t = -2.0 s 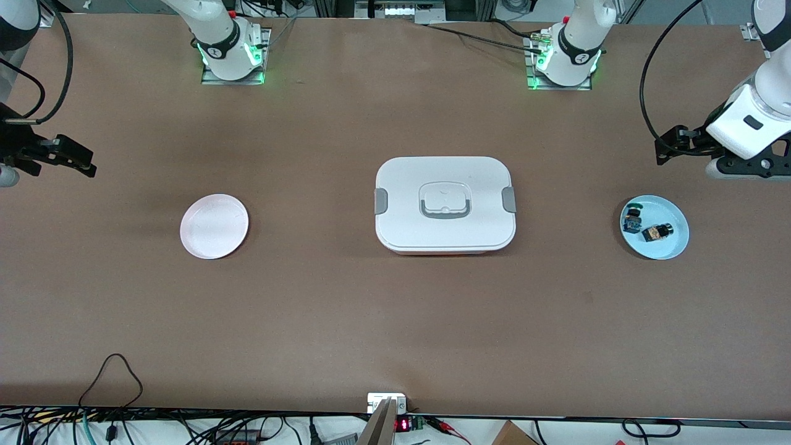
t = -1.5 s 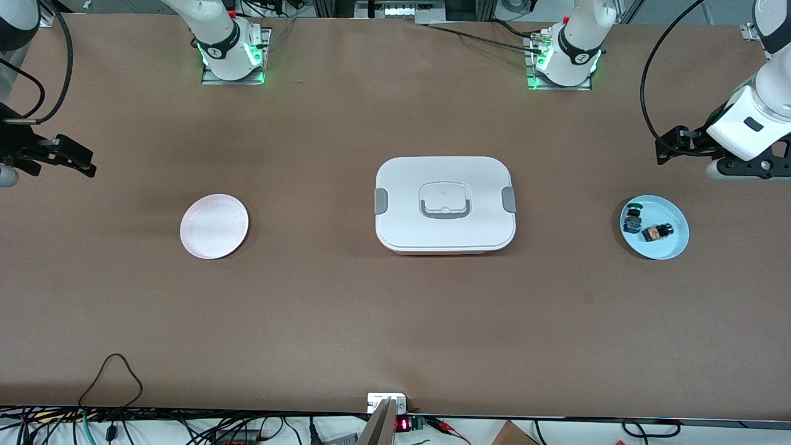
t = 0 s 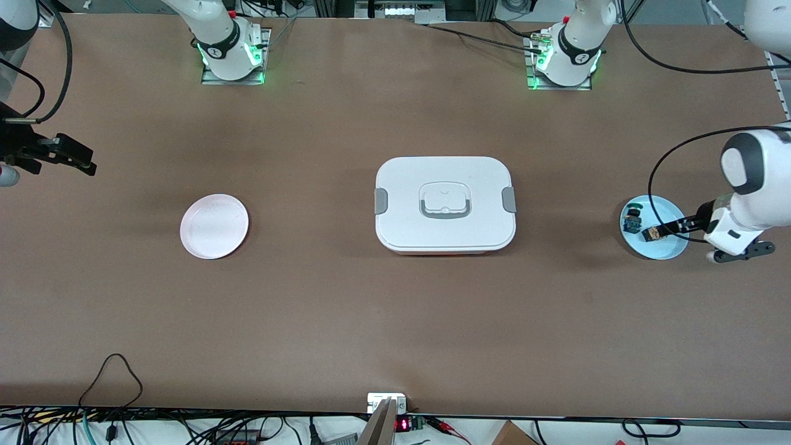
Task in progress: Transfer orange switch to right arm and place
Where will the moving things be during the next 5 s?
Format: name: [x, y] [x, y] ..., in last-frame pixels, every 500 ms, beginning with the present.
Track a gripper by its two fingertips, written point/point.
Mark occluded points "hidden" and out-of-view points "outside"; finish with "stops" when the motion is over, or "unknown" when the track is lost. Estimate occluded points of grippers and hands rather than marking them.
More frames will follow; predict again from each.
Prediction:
orange and black switch: [658, 231] [658, 231] [659, 233] [654, 233] [621, 225] [588, 216] [528, 210] [435, 207] [367, 195] [341, 184] [340, 183]
robot's left gripper: [662, 232]/[695, 225] [648, 239]/[678, 232] [643, 234]/[666, 229] [661, 241]/[685, 238] [658, 228]/[682, 236] [588, 204]/[601, 225] [521, 192]/[520, 223] [435, 191]/[432, 224] [355, 182]/[358, 214] [334, 170]/[338, 202] [333, 169]/[337, 201]
robot's right gripper: [43, 171]/[93, 172] [43, 171]/[93, 172] [43, 171]/[93, 172] [43, 171]/[93, 172] [55, 174]/[103, 174] [107, 177]/[142, 173] [181, 171]/[198, 164] [247, 160]/[245, 150] [278, 172]/[272, 165] [304, 170]/[296, 160] [327, 171]/[316, 160]

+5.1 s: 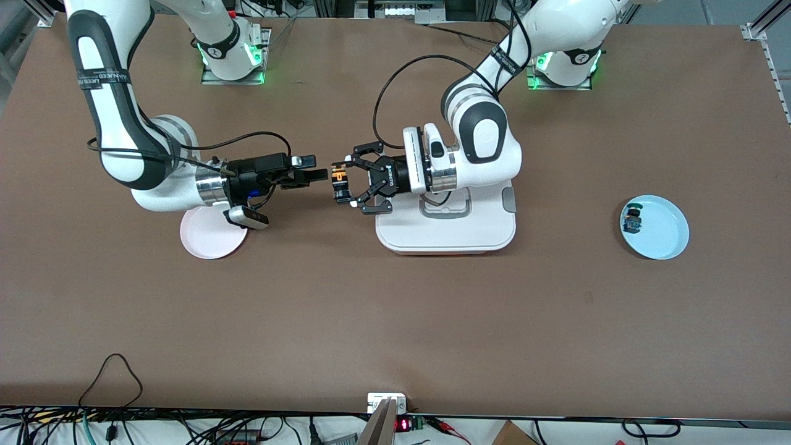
orange and black switch: [340, 183] [340, 183] [340, 183] [340, 183] [338, 182] [329, 181] [283, 181] [225, 193] [194, 209] [197, 221] [210, 222]
robot's left gripper: [333, 169]/[337, 201] [332, 168]/[336, 200] [332, 168]/[336, 200] [332, 168]/[336, 200] [338, 167]/[344, 209] [374, 170]/[376, 215] [416, 160]/[419, 202] [468, 143]/[489, 177] [538, 161]/[578, 182] [629, 181]/[682, 188] [646, 157]/[697, 161]
robot's right gripper: [327, 173]/[316, 161] [331, 183]/[321, 168] [341, 187]/[335, 171] [345, 182]/[343, 175] [345, 182]/[343, 174] [337, 184]/[334, 176] [288, 184]/[290, 174] [227, 187]/[233, 174] [177, 221]/[182, 205] [193, 228]/[197, 213] [207, 228]/[209, 215]

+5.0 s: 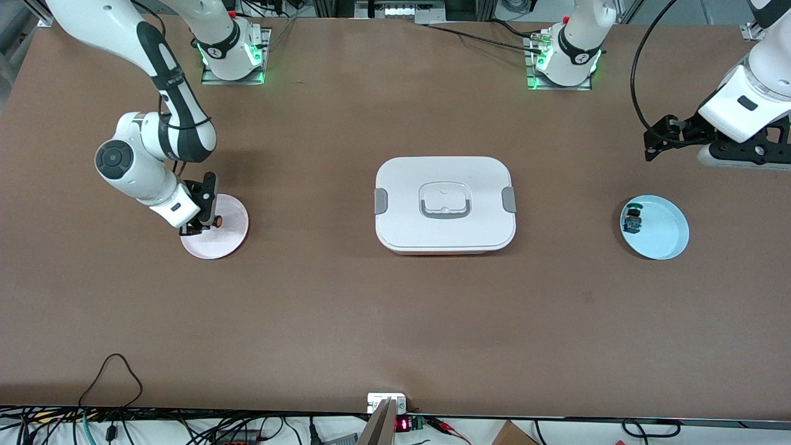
robot's right gripper: [206, 228]/[208, 215] [209, 233]/[212, 213] [187, 243]/[195, 209] [144, 233]/[171, 200] [138, 218]/[172, 193] [138, 218]/[172, 193] [139, 215]/[174, 193] [136, 214]/[172, 194] [136, 214]/[172, 194] [129, 212]/[167, 196] [63, 191]/[107, 190]

